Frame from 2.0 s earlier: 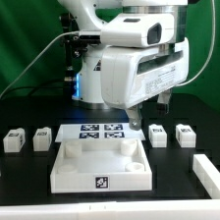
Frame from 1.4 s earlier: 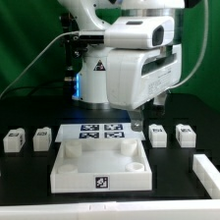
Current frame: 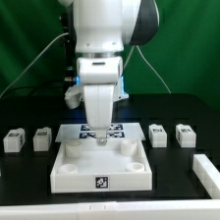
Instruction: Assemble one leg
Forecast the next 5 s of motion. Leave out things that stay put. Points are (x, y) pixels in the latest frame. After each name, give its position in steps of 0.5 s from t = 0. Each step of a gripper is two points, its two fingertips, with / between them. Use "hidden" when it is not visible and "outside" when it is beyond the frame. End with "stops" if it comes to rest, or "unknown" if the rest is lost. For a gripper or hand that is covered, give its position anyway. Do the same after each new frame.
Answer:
white square tabletop: (102, 164) (102, 164) (101, 168) (98, 168) (104, 170) (134, 175) (156, 183) stops
gripper: (103, 141)/(103, 130) (100, 155)/(101, 142) (100, 150)/(101, 146) (100, 149)/(100, 148) (100, 149)/(100, 148) (130, 155)/(130, 154) (149, 160)/(149, 159) (149, 160)/(149, 159) (150, 165)/(147, 155) (151, 167)/(146, 154) (150, 152)/(152, 141)

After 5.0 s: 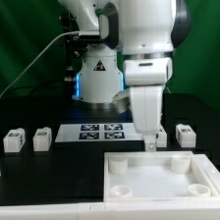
white table leg with tags: (186, 136) (186, 136) (186, 136) (186, 136) (186, 136) (186, 136) (186, 136) (186, 136) (186, 136) (187, 136) (187, 129)
gripper: (150, 152)/(152, 141) (185, 132)/(206, 124) (195, 133)/outside (181, 126)/(212, 122) (178, 126)/(209, 123) (176, 130)/(207, 128) (177, 131)/(206, 129) (175, 136)/(203, 134) (182, 135)/(195, 134) (182, 135)/(195, 134) (183, 132)/(196, 131)

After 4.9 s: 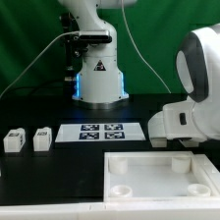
white table leg with tags: (187, 136) (188, 101) (181, 82) (182, 87) (188, 97) (195, 107) (201, 118) (198, 136) (199, 139) (199, 142) (199, 155)
gripper: (182, 135)/(195, 134) (180, 100)/(194, 98) (171, 80)/(187, 78) (173, 83)/(190, 81) (213, 86)/outside (206, 90)/outside (188, 113)/(208, 111) (186, 129)/(206, 126) (186, 132)/(206, 130) (186, 137)/(206, 134) (186, 153)/(206, 151)

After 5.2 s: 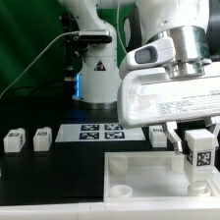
white table leg with tags: (200, 160) (200, 164) (200, 167) (200, 167) (200, 167) (200, 167) (200, 167) (199, 167) (198, 166) (201, 166) (203, 165)
gripper: (188, 153)/(208, 151) (187, 155)/(206, 152) (188, 162)/(207, 159) (188, 161)/(207, 158) (177, 163)/(217, 157) (176, 163)/(218, 157) (172, 150)/(214, 144) (175, 136)/(218, 129) (181, 149)/outside (185, 161)/outside (194, 159)/(214, 155)

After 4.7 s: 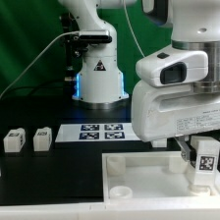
gripper: (189, 160)/outside (194, 159)/(214, 155) (194, 159)/(216, 161) (199, 157)/(216, 163) (206, 159)/(213, 166) (202, 156)/(218, 169) (187, 156)/outside (185, 162)/outside (192, 162)/outside (200, 163)/(215, 169) (203, 163)/(213, 172)

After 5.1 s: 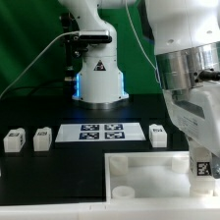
gripper: (201, 162)/(216, 173) (190, 161)/outside (186, 164)/outside (194, 164)/outside (194, 164)/(213, 168) (199, 164)/(205, 171) (188, 161)/outside (180, 166)/outside (189, 163)/outside (195, 163)/(216, 166) (197, 162)/(207, 167)

